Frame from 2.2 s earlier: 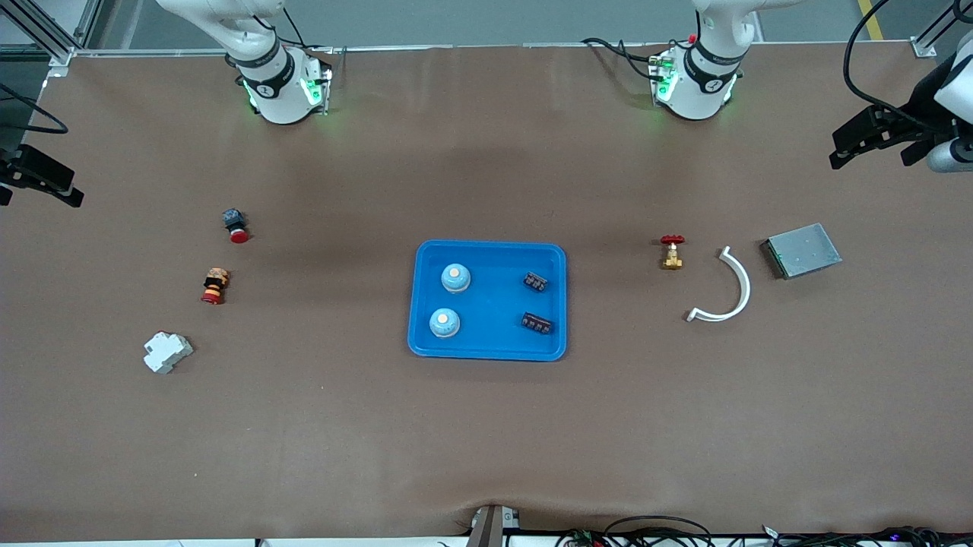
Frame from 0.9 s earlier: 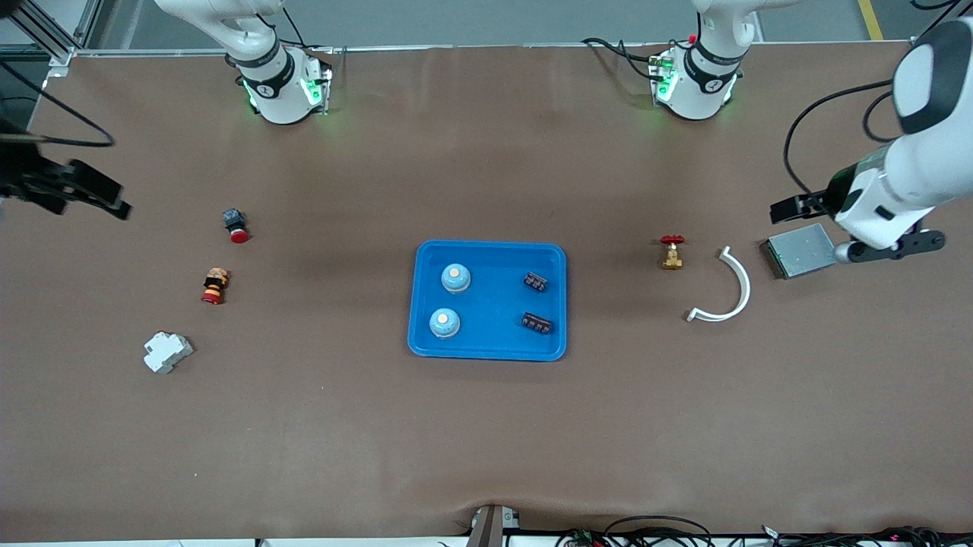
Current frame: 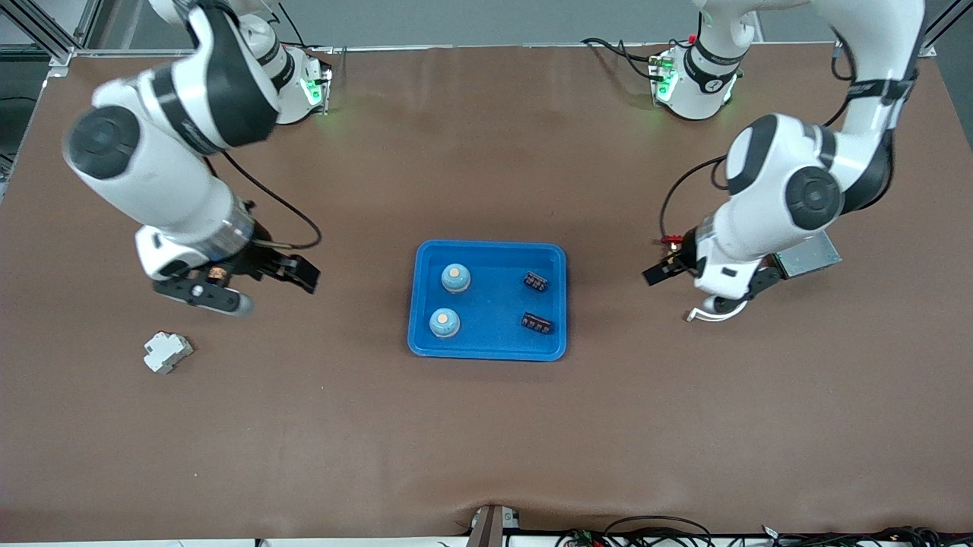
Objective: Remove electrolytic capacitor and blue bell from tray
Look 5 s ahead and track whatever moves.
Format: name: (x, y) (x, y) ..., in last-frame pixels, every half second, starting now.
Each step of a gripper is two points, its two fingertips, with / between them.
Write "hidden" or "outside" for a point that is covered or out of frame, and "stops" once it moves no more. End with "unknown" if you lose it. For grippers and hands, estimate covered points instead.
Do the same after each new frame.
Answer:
blue bell: (444, 322) (444, 322) (444, 322) (444, 322) (444, 322) (444, 322) (444, 322) hidden hidden (239, 316) (248, 305)
black electrolytic capacitor: (535, 281) (535, 281) (535, 281) (535, 281) (535, 281) hidden hidden hidden hidden (711, 283) (710, 281)
robot's left gripper: (651, 277)/(688, 256) (579, 307)/(608, 279) (538, 306)/(556, 283) (527, 292)/(543, 272) (526, 284)/(540, 266) (544, 295)/(552, 283) (650, 286)/(660, 274) (724, 276)/(735, 265) (730, 280)/(741, 270) (710, 278)/(721, 269) (704, 289)/(727, 271)
robot's right gripper: (262, 275)/(310, 287) (357, 294)/(399, 308) (406, 298)/(445, 312) (416, 303)/(453, 317) (427, 310)/(463, 325) (433, 316)/(461, 328) (435, 311)/(460, 322) (381, 309)/(414, 309) (283, 336)/(315, 326) (225, 322)/(254, 308) (230, 307)/(257, 296)

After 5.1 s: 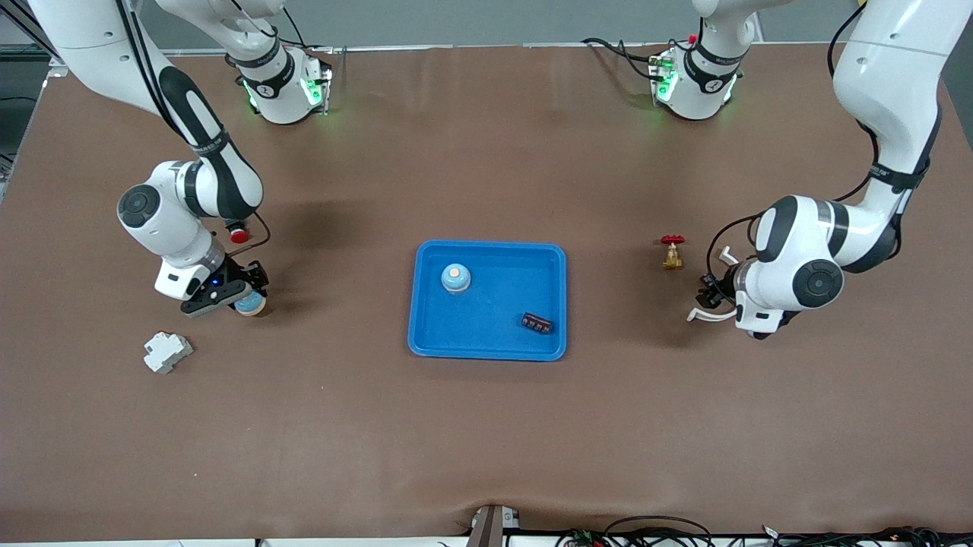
black electrolytic capacitor: (537, 322) (537, 322) (537, 322) (537, 322) (537, 322) (537, 322) (537, 322) (543, 323) (613, 320) (712, 319) (758, 327)
robot's left gripper: (704, 291)/(732, 270) (662, 298)/(691, 267) (591, 323)/(611, 287) (540, 333)/(551, 302) (533, 338)/(543, 308) (529, 336)/(539, 307) (531, 329)/(536, 316) (534, 325)/(538, 314) (603, 326)/(610, 314) (707, 322)/(717, 311) (756, 328)/(765, 319)
robot's right gripper: (235, 305)/(261, 294) (248, 294)/(273, 284) (249, 294)/(274, 284) (240, 297)/(276, 283) (272, 283)/(311, 279) (374, 248)/(412, 256) (422, 265)/(460, 278) (435, 275)/(471, 286) (441, 271)/(477, 280) (435, 274)/(472, 283) (437, 276)/(468, 284)

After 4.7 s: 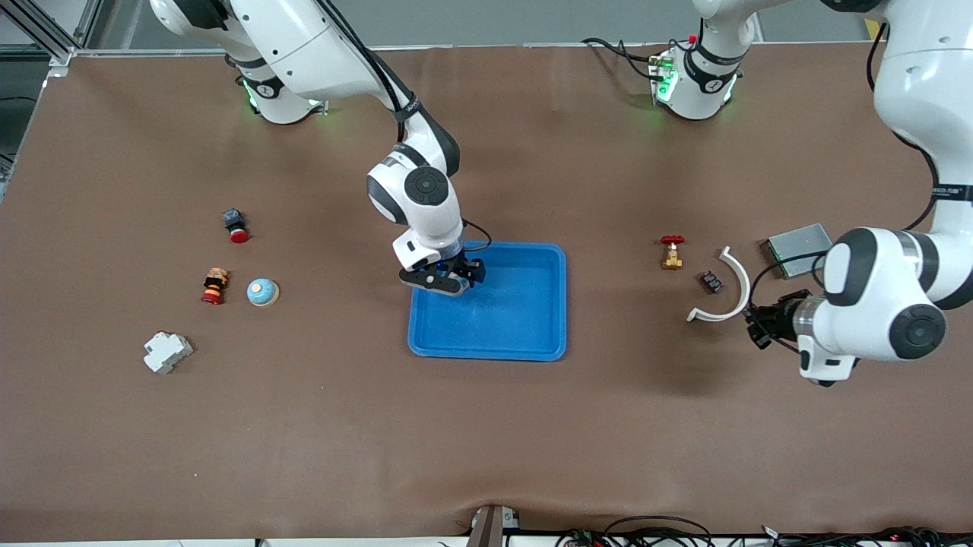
blue bell: (455, 278) (455, 278) (409, 301) (363, 324) (283, 343) (251, 343) stops
robot's left gripper: (751, 321)/(761, 311) (749, 332)/(759, 324) (752, 338)/(769, 325) (762, 351)/(796, 323) (790, 330)/(833, 303) (822, 262)/(880, 240) (859, 219)/(924, 203) (885, 190)/(953, 180) (872, 183)/(939, 175) stops
robot's right gripper: (435, 275)/(471, 283) (441, 278)/(466, 284) (439, 282)/(464, 290) (375, 314)/(404, 315) (268, 348)/(297, 339) (235, 350)/(261, 339) (245, 347)/(269, 334) (237, 349)/(261, 336) (237, 352)/(261, 339) (237, 352)/(262, 339) (239, 353)/(272, 336)

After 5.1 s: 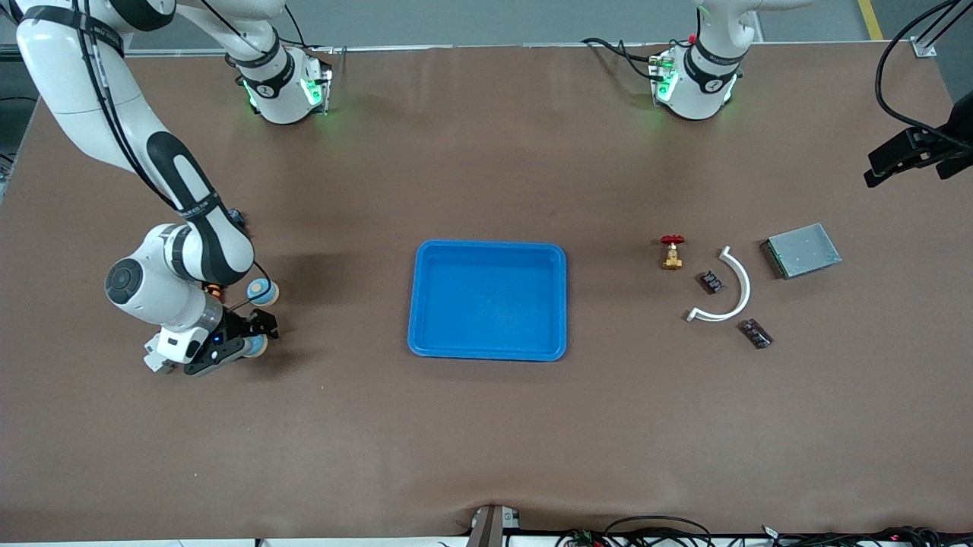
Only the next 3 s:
robot's right gripper: (239, 354)/(274, 335) (228, 358)/(264, 338) (242, 349)/(282, 339) (177, 347)/(222, 340) (112, 264)/(167, 263) (106, 222)/(162, 223) (84, 199)/(143, 199)

